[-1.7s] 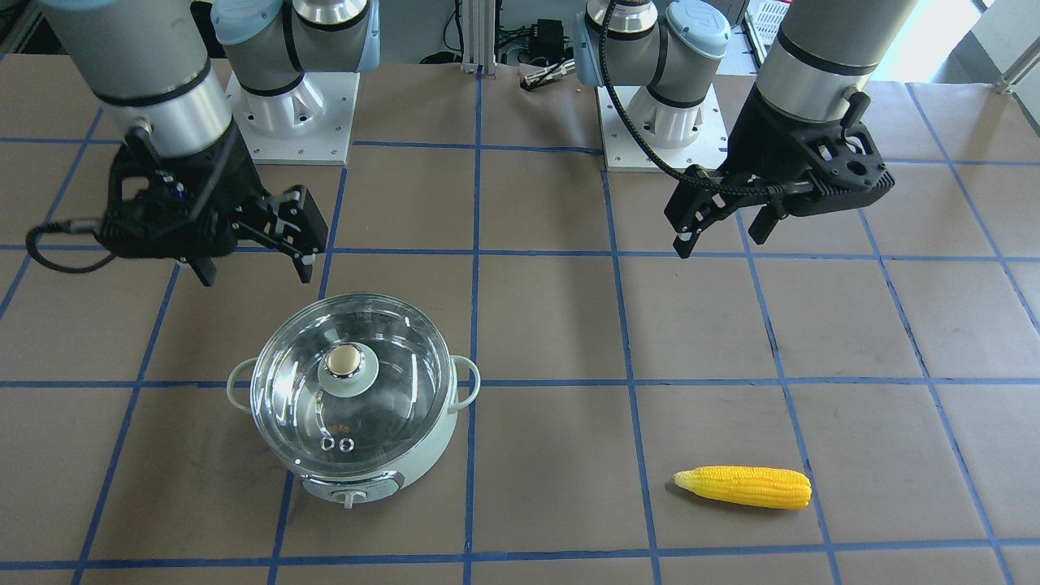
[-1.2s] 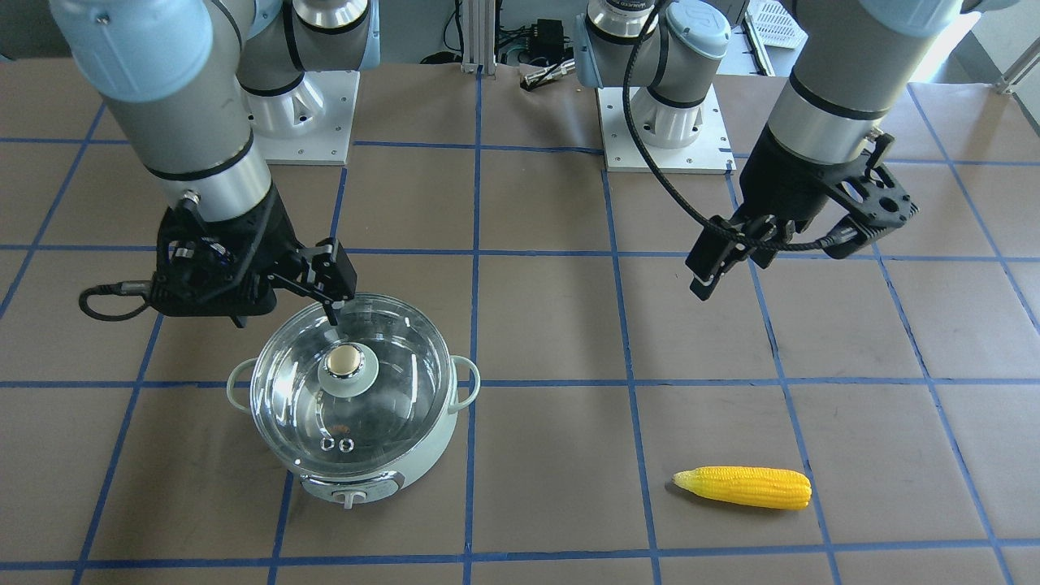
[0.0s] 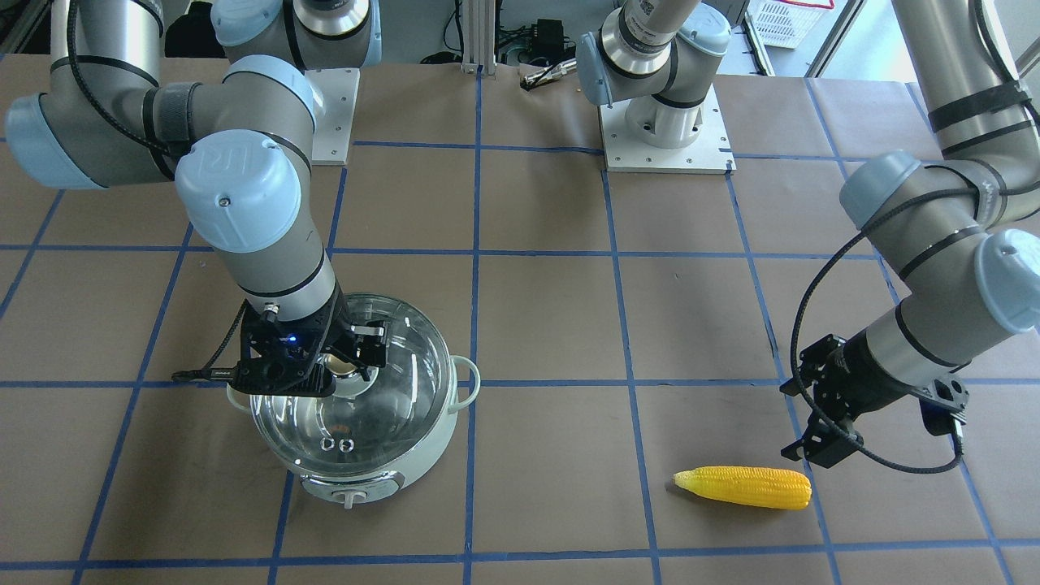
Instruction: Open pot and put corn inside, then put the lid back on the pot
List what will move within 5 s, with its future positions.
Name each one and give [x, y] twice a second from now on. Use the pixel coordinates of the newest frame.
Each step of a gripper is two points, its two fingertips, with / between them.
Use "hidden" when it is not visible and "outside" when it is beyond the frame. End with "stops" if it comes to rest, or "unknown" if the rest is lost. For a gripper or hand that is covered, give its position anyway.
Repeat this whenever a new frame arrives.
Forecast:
glass pot lid with knob: [351, 384] [344, 383] [338, 382] [247, 363] [139, 341] [30, 319] [16, 317] stops
yellow corn cob: [746, 486] [746, 486] [746, 486] [746, 486] [746, 487] [746, 487] [747, 481] [675, 450] [591, 418] [483, 386] [375, 354]
robot's left gripper: [787, 393]/[789, 452] [770, 422]/[776, 481] [756, 434]/[768, 494] [764, 446]/[778, 507] [769, 461]/[786, 523] [762, 475]/[773, 513] [764, 470]/[774, 500] [702, 443]/[710, 470] [592, 398]/[594, 425] [452, 368]/[445, 391] [393, 353]/[383, 374]
robot's right gripper: [369, 370]/[314, 368] [361, 373]/[323, 371] [355, 373]/[314, 372] [290, 346]/[244, 345] [129, 320]/[77, 321] [25, 306]/outside stops

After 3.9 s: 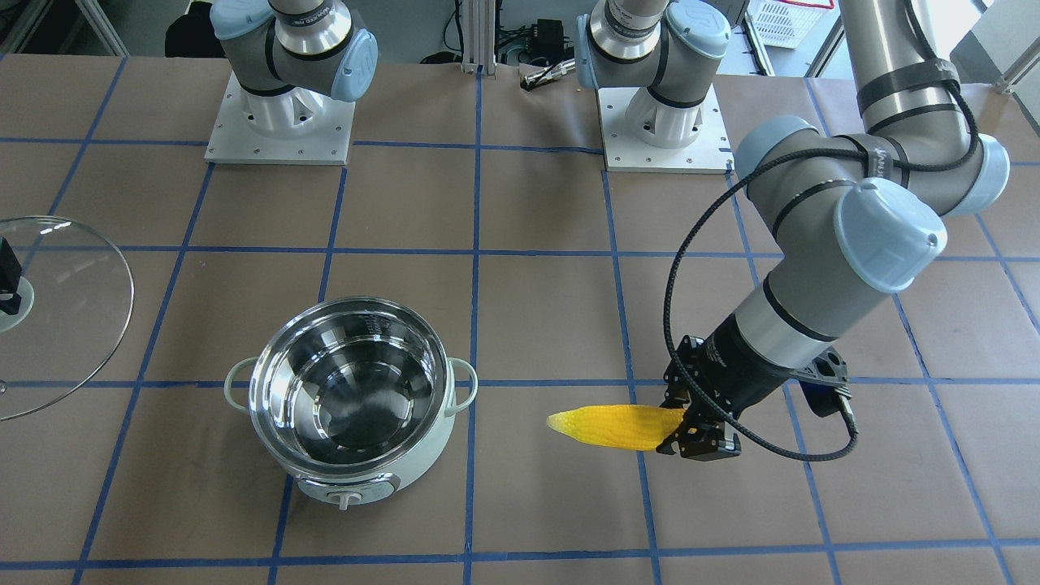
glass pot lid with knob: [16, 318] [18, 318] [19, 318] [20, 318] [21, 318] [29, 322] [67, 328] [143, 336] [236, 356] [284, 363] [332, 369]
yellow corn cob: [619, 426] [511, 394] [403, 363] [357, 351] [356, 354] [363, 383] [368, 401] stops
robot's left gripper: [628, 412]/[632, 439] [480, 377]/[476, 401] [402, 353]/[393, 374] [385, 357]/[375, 377] [386, 352]/[371, 385] [387, 327]/[361, 377] [399, 315]/[349, 350] [509, 329]/[449, 353] [651, 314]/[586, 329] [700, 274]/[630, 291] [744, 270]/[668, 285]
robot's right gripper: [18, 306]/outside [19, 306]/outside [20, 305]/outside [21, 305]/outside [23, 305]/outside [19, 305]/outside [59, 311]/[6, 315] [155, 319]/[106, 320] [249, 339]/[202, 337] [321, 354]/[277, 353] [357, 357]/[316, 357]

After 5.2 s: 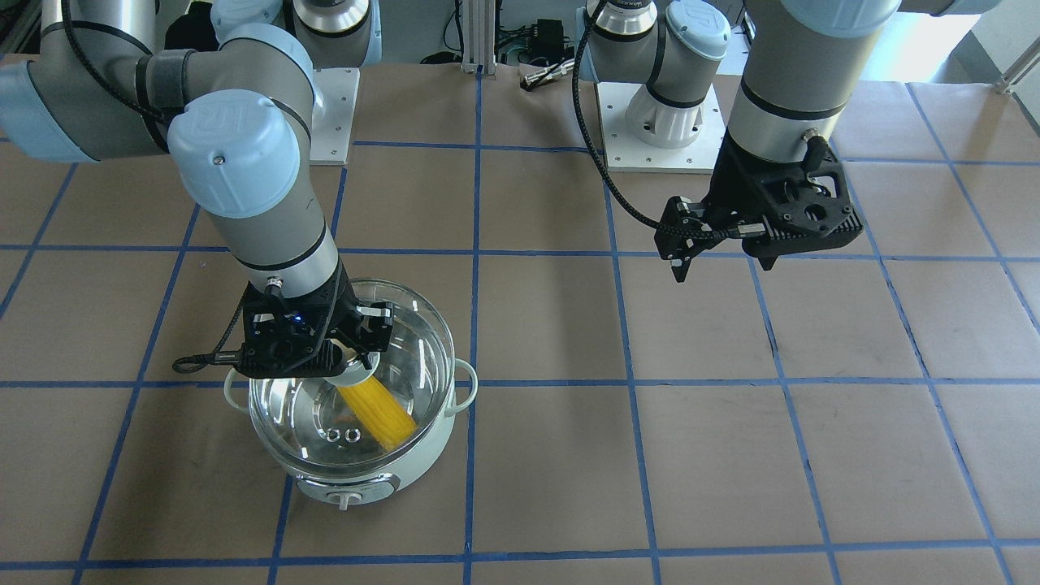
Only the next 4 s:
robot's left gripper: [757, 266]/[679, 278] [760, 274]/[683, 284] [762, 273]/[684, 284] [763, 267]/[685, 277] [761, 268]/[684, 278] [761, 269]/[683, 279] [741, 260]/[664, 265] [734, 255]/[656, 258] [732, 256]/[655, 259]
robot's right gripper: [367, 359]/[327, 360] [366, 364]/[326, 368] [365, 365]/[325, 368] [365, 365]/[326, 369] [374, 365]/[313, 371] [359, 323]/[274, 331] [299, 225]/[203, 232] [282, 211]/[186, 218] [286, 210]/[191, 219]

